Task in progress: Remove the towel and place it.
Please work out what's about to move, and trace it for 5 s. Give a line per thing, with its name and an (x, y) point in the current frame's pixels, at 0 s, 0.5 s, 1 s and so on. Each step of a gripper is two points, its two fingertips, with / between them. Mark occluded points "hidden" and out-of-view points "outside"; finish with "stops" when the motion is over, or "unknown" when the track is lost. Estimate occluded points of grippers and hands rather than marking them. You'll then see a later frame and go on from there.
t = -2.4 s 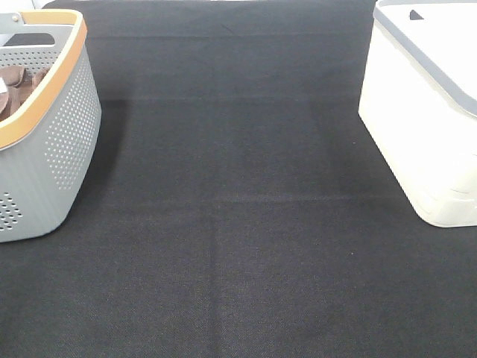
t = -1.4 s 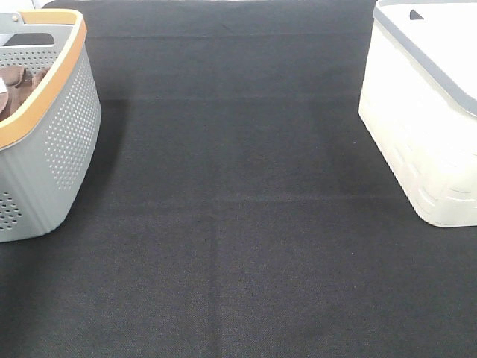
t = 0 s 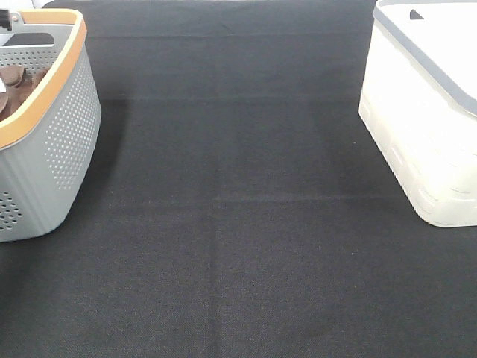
brown towel with white tag: (6, 101) (6, 101) (6, 101) (6, 101) (5, 100) (4, 97) hidden hidden (38, 46) (122, 57) (240, 74)
right gripper: outside outside outside outside outside outside outside outside outside (360, 74)/(359, 49) (234, 49)/(222, 22)

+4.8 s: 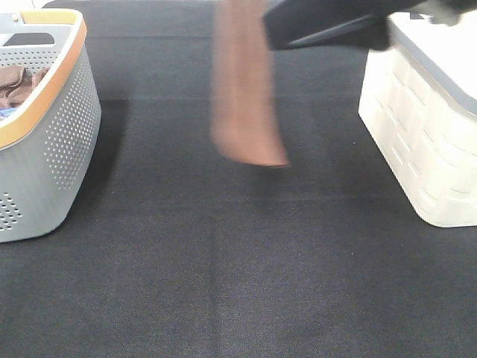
brown towel with white tag: (244, 78) (234, 66) (243, 71) (251, 76) (238, 68) (234, 60) (233, 60) (233, 60) (222, 66) (200, 76) (188, 79)
right gripper: (270, 45)/(265, 19) (179, 56)/(158, 28) (177, 65)/(159, 24) (181, 72)/(168, 18) (181, 69)/(171, 12) (179, 70)/(171, 13) (192, 71)/(189, 26) (206, 73)/(209, 39) (207, 85)/(212, 57) (205, 98)/(208, 74) (205, 98)/(206, 81)

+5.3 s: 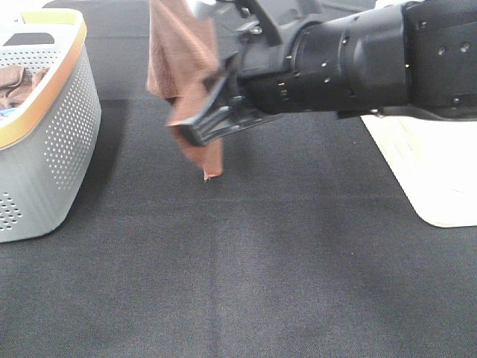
brown towel with white tag: (188, 77) (169, 92) (184, 102) (200, 81) (215, 57) (231, 35) (241, 58) (233, 102) (237, 119) (245, 144) (245, 167)
left gripper: outside outside outside outside outside outside outside (132, 71)/(138, 69) (132, 93)/(139, 92) (133, 149)/(141, 148) (130, 200)/(139, 198)
right gripper: (201, 94)/(203, 82) (133, 118)/(131, 111) (190, 155)/(187, 149) outside outside outside outside (319, 76)/(314, 74) (331, 110)/(325, 108) (341, 147)/(335, 146) (346, 188)/(339, 186)

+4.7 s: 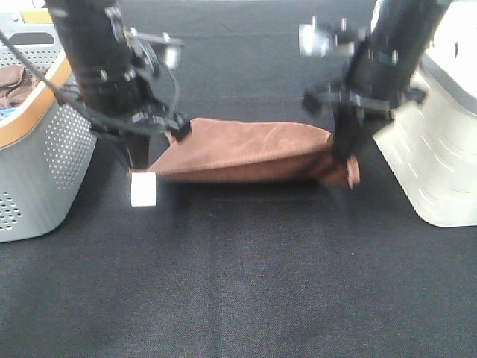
brown towel with white tag: (247, 154) (244, 173) (240, 192) (239, 204) (239, 216) (238, 225) stops
left gripper: (133, 172)/(142, 170) (128, 214)/(137, 212) (122, 256)/(133, 254) (124, 211)/(137, 208) (126, 166)/(142, 162) (128, 131)/(145, 125) outside outside outside outside outside
right gripper: (344, 160)/(338, 159) (347, 201)/(339, 199) (349, 242)/(341, 239) (370, 214)/(341, 215) (391, 187)/(341, 191) (408, 166)/(341, 172) outside outside outside outside outside

